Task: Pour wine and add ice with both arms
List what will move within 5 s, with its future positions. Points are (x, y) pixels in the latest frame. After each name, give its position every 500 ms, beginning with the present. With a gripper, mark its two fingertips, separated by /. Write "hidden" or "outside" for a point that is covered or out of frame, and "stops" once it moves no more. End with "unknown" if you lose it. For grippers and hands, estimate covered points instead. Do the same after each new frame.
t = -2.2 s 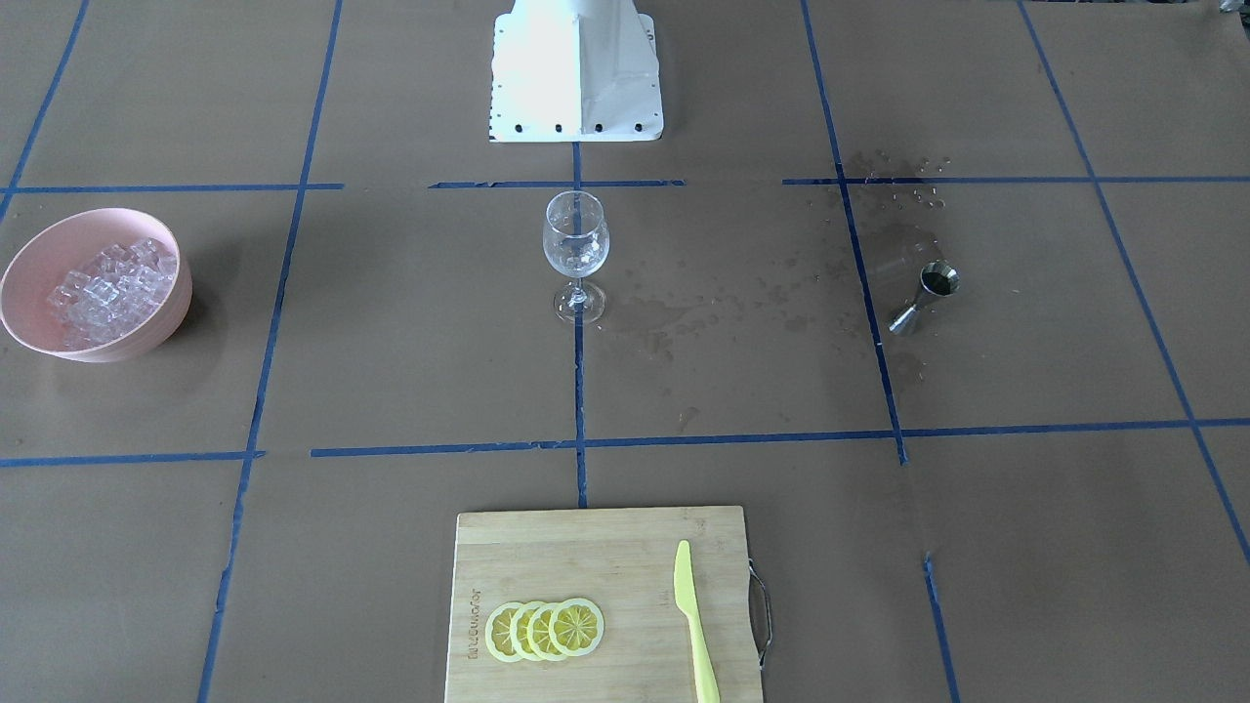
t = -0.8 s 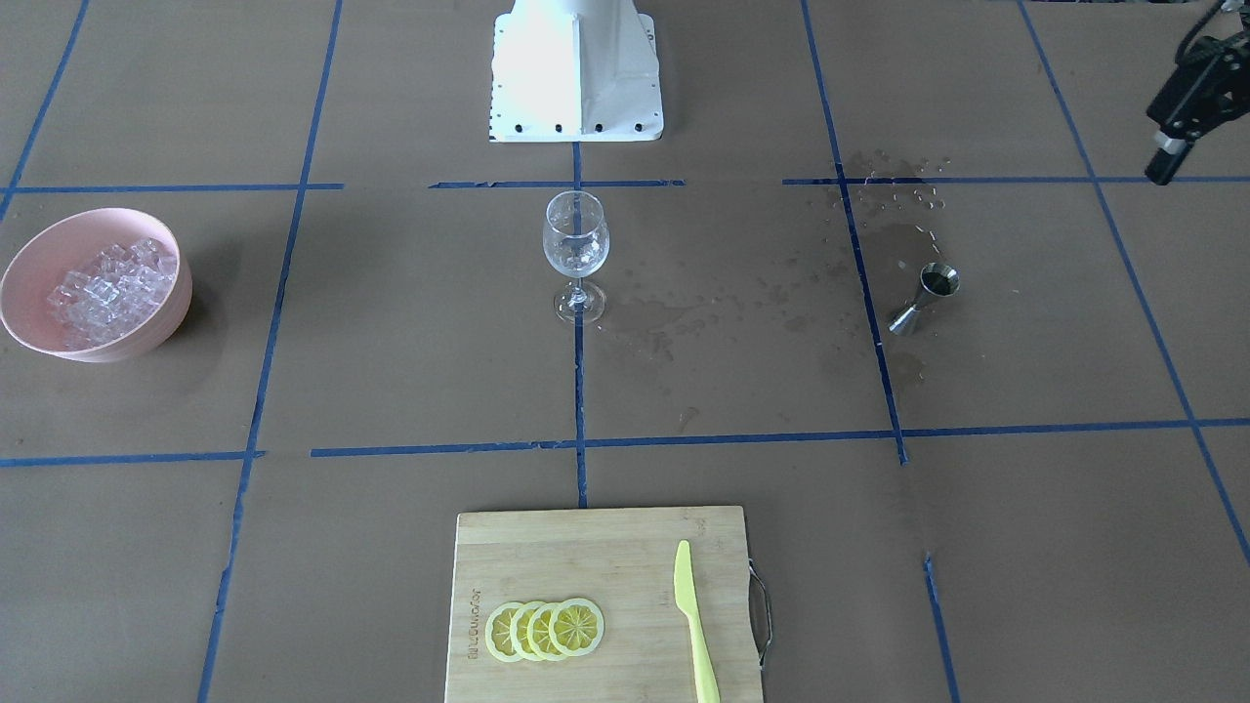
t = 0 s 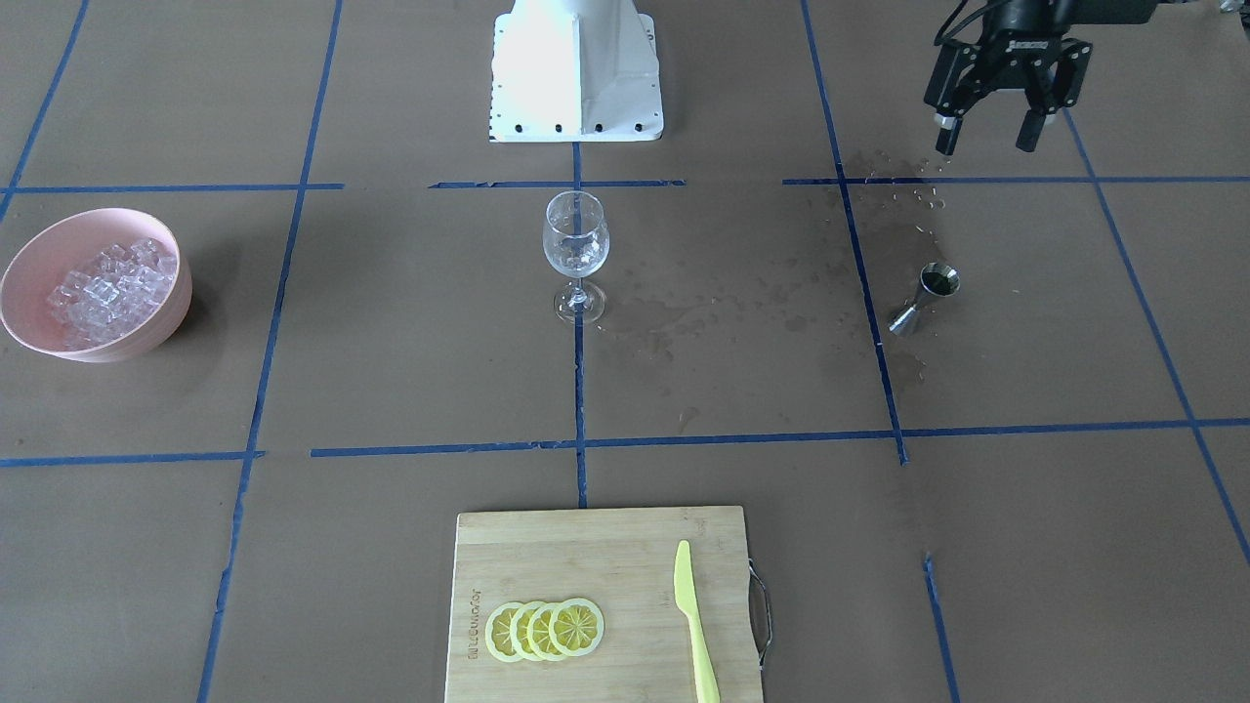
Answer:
robot's left gripper: (1020, 152)/(944, 155) (965, 169)/(897, 180) (980, 209)/(914, 225) (957, 248)/(897, 261) (951, 262)/(892, 274) (946, 274)/(888, 287) (953, 287)/(894, 301) (954, 302)/(899, 318) (962, 316)/(920, 329) (951, 325)/(910, 337) (946, 328)/(915, 338)

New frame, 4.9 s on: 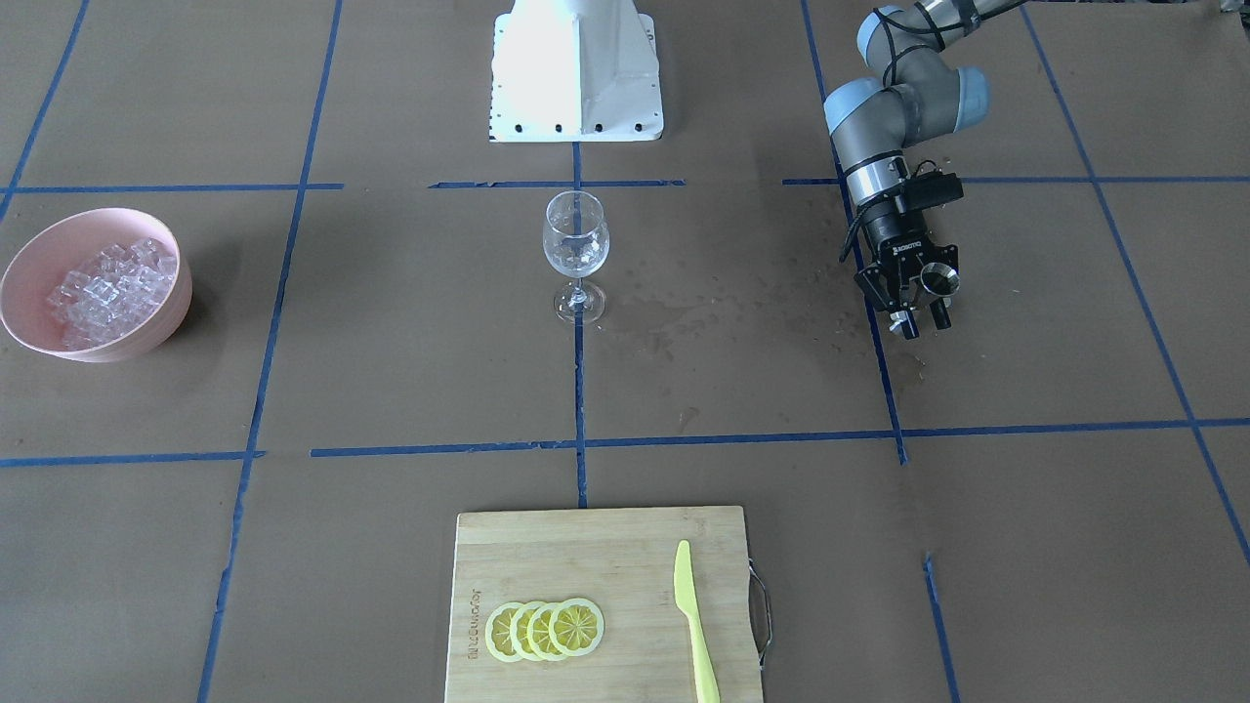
steel jigger: (926, 295) (915, 286) (904, 278) (893, 270) (838, 259) (785, 243) (720, 221) (663, 200) (658, 181) (652, 162) (650, 157)
robot's left gripper: (946, 328)/(914, 338) (939, 331)/(927, 335) (945, 316)/(931, 320) (903, 313)/(887, 316) (844, 307)/(827, 309) (791, 296)/(772, 296) (719, 278)/(700, 276) (670, 254)/(652, 251) (645, 217)/(628, 216) (661, 202)/(646, 204) (660, 199)/(647, 203)
robot's right gripper: outside outside outside outside (83, 302)/outside (103, 292)/(27, 288) (101, 282)/(27, 278) (116, 280)/(45, 274) (142, 279)/(73, 272) stops

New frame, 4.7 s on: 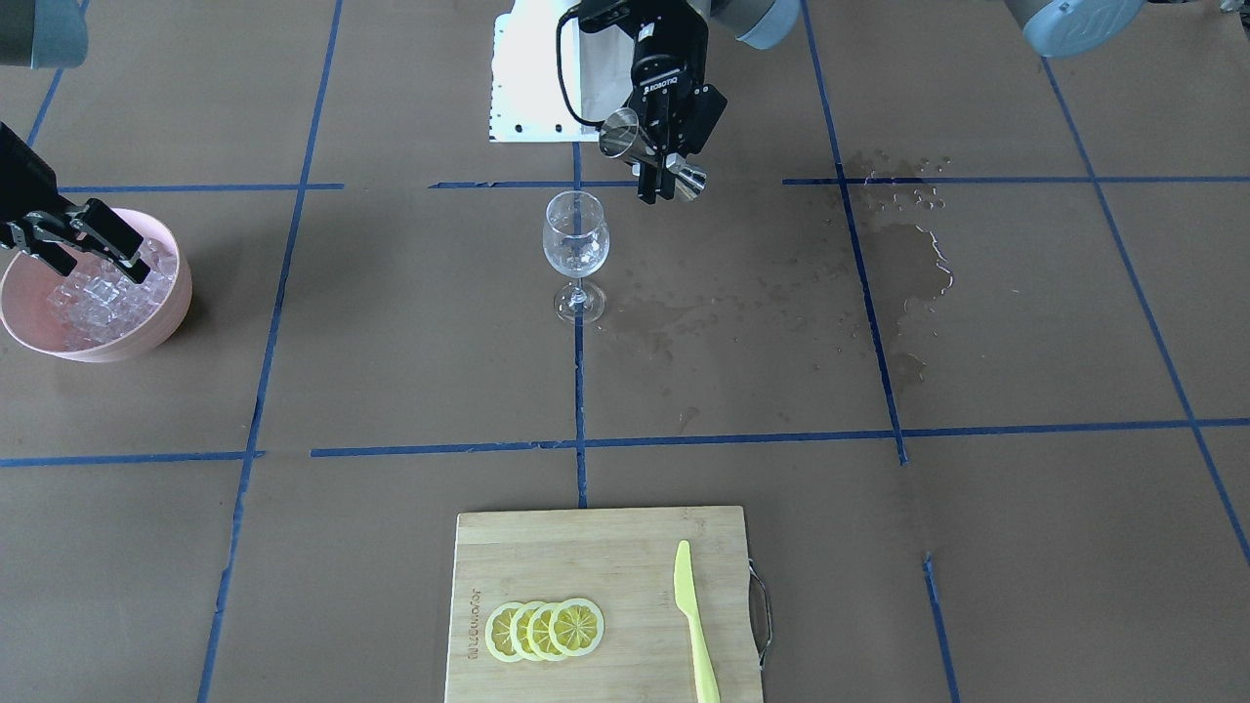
steel jigger: (650, 156) (650, 158) (650, 159) (650, 160) (652, 162) (653, 165) (657, 164) (663, 159) (691, 149) (728, 139) (764, 130)
robot's left gripper: (663, 199)/(648, 203) (659, 198)/(647, 204) (658, 198)/(650, 204) (657, 197)/(651, 204) (656, 197)/(652, 204) (658, 200)/(656, 207) (659, 197)/(656, 205) (668, 196)/(660, 203) (704, 187)/(689, 192) (742, 183)/(723, 183) (783, 172)/(764, 172)

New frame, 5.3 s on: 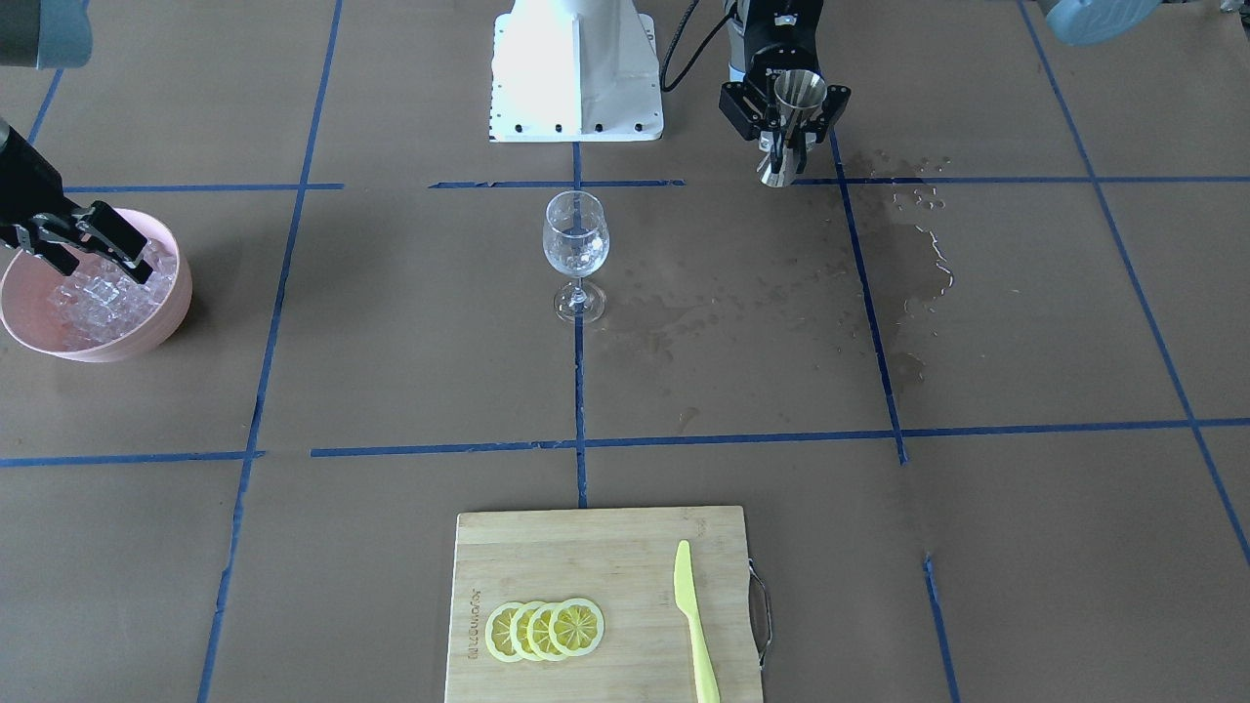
steel jigger: (789, 123) (811, 132) (833, 141) (845, 144) (856, 148) (859, 150) (866, 155) (873, 161) (881, 167) (883, 186) (886, 205)
robot's left gripper: (799, 169)/(780, 169) (821, 178)/(804, 178) (842, 184)/(824, 185) (860, 189)/(843, 189) (866, 190)/(849, 191) (868, 191)/(850, 191) (872, 196)/(855, 198) (885, 209)/(868, 210) (879, 211)/(863, 208) (871, 230)/(856, 226) (881, 244)/(866, 241)
robot's right gripper: (148, 279)/(80, 271) (132, 283)/(62, 273) (113, 297)/(46, 288) (128, 295)/(62, 285) (137, 293)/(76, 284) (120, 296)/(101, 292) (116, 288)/(97, 285) (115, 284)/(95, 281) stops

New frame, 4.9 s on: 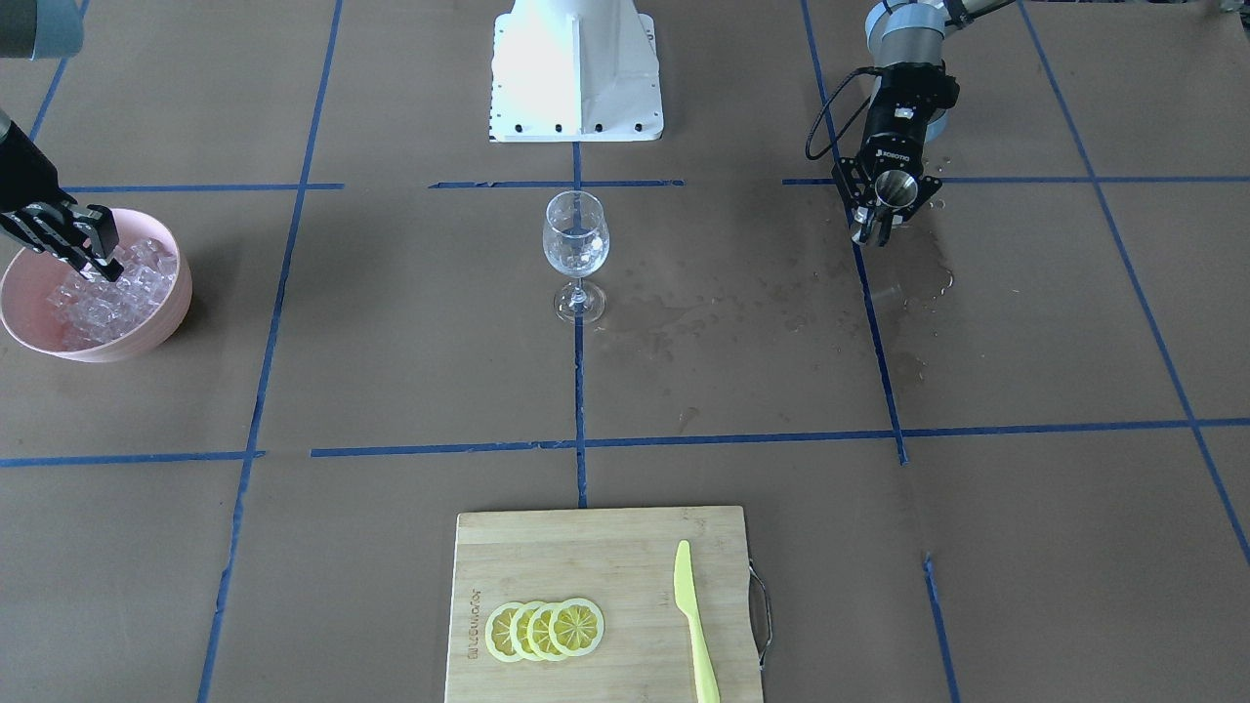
steel jigger: (885, 203) (895, 216) (929, 211) (964, 205) (995, 200) (1001, 205) (1015, 209) (999, 221) (981, 233) (964, 245) (959, 248)
robot's left gripper: (880, 243)/(865, 240) (895, 257)/(879, 255) (950, 253)/(934, 251) (999, 232)/(982, 229) (985, 243)/(969, 240) (997, 247)/(981, 246) (1015, 251)/(999, 251) (1000, 269)/(984, 269) (985, 273)/(970, 273) (964, 285)/(950, 285) (962, 292)/(949, 292)

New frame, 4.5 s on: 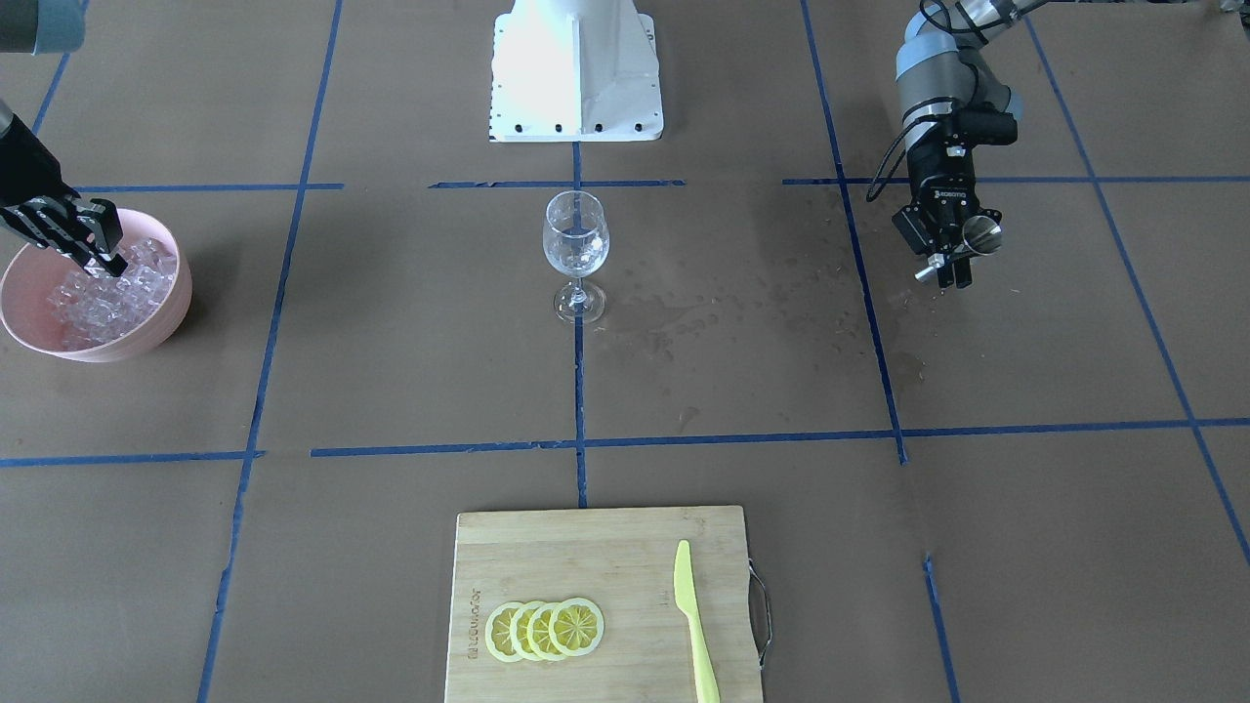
steel jigger: (963, 246) (959, 248) (955, 251) (952, 253) (949, 255) (947, 257) (943, 259) (939, 262) stops
robot's left gripper: (964, 286)/(950, 286) (962, 293)/(949, 293) (959, 293)/(945, 293) (951, 291)/(937, 291) (949, 292)/(936, 292) (948, 293)/(934, 293) (949, 292)/(929, 292) (947, 292)/(927, 292) (953, 291)/(919, 290) (958, 286)/(896, 283) (963, 282)/(898, 278)

